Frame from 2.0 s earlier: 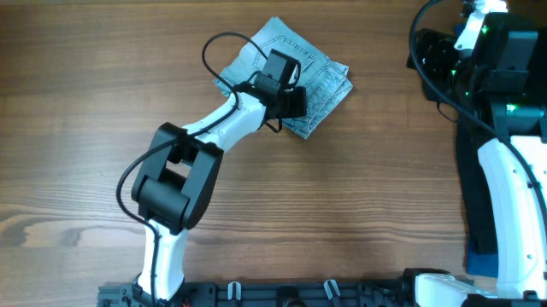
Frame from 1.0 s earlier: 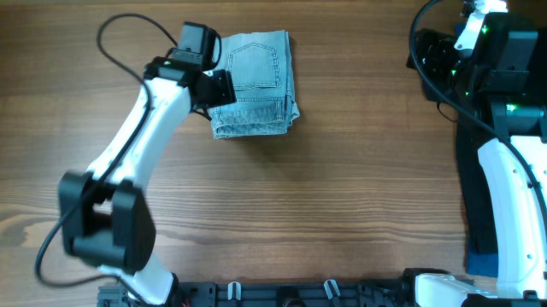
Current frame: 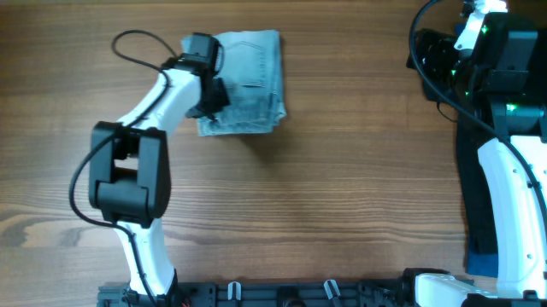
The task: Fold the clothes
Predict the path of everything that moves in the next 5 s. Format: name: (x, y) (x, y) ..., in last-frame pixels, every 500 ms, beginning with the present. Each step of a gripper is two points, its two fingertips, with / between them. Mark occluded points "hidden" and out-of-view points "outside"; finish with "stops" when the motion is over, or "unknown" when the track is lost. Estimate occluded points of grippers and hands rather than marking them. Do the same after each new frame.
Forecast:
folded light blue denim shorts: (237, 83) (115, 83) (89, 90) (89, 90) (91, 94) (94, 101) stops
robot's left gripper: (208, 109)/(212, 107) (81, 114)/(92, 110) (30, 127)/(64, 114) (92, 89)/(92, 89) (125, 107)/(125, 107) (122, 123)/(122, 123) (120, 93)/(125, 90) (135, 99)/(171, 80) stops

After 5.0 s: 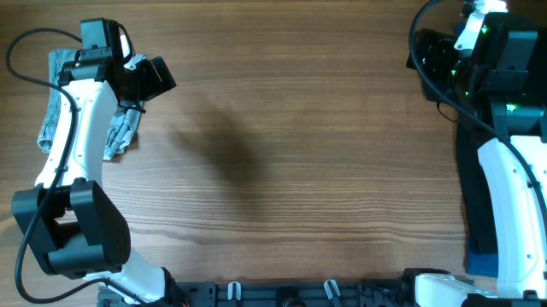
robot's left gripper: (135, 99)/(171, 80) (135, 99)/(171, 80) (135, 99)/(171, 80) (135, 99)/(171, 80) (135, 99)/(171, 80) (135, 99)/(171, 80) (135, 99)/(171, 80) (135, 99)/(171, 80) (131, 95)/(168, 76) (109, 148)/(155, 132) (135, 181)/(176, 172)
robot's right gripper: (414, 36)/(463, 46) (413, 42)/(461, 52) (428, 96)/(485, 100) (405, 147)/(453, 147) (401, 149)/(447, 149) (385, 158)/(430, 154) stops

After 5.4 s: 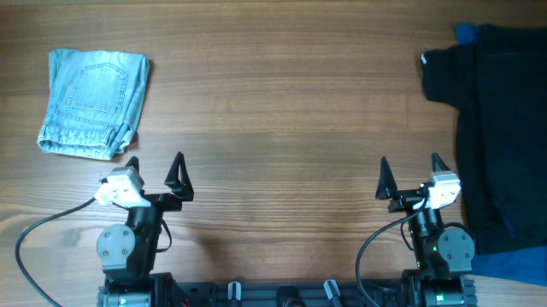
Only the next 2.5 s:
robot's left gripper: (136, 157)/(178, 153) (145, 166)/(184, 161) (142, 162)/(187, 164) stops

